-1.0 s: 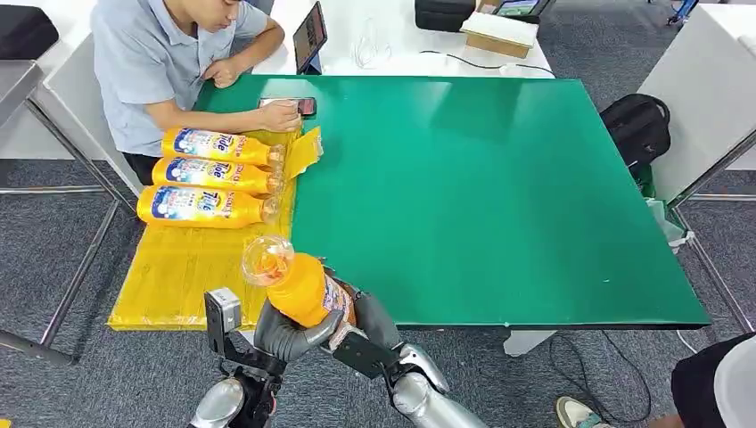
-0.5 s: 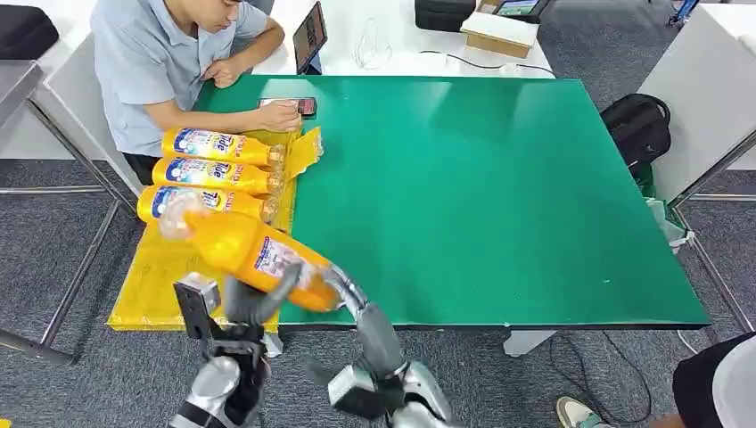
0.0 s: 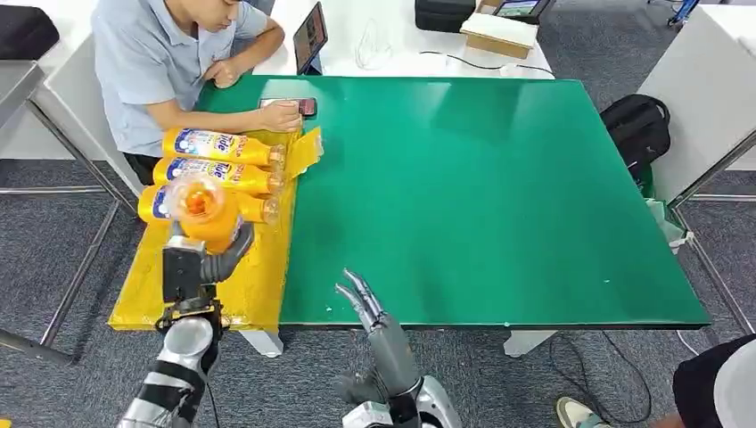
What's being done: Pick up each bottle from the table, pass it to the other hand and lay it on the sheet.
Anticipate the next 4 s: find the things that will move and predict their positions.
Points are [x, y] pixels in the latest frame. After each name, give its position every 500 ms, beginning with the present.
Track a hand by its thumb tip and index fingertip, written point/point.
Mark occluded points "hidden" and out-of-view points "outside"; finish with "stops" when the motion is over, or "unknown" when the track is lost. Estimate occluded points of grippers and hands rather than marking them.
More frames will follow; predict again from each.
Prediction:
orange detergent bottle: [208, 216] [244, 248] [239, 258] [249, 253] stops
left robot hand: [248, 226]/[180, 218] [254, 263]/[252, 219] [265, 274]/[255, 230] [316, 273]/[296, 218] [296, 268]/[265, 229] [275, 264]/[234, 239] [275, 293]/[205, 258] [284, 310]/[207, 260] [308, 322]/[239, 262]
right robot hand: [344, 384]/[346, 272] [337, 386]/[329, 276] [329, 389]/[319, 279] [341, 372]/[331, 272] [375, 350]/[381, 254] [409, 329]/[430, 235] [458, 306]/[511, 250] [456, 303]/[519, 262] [418, 310]/[494, 266]

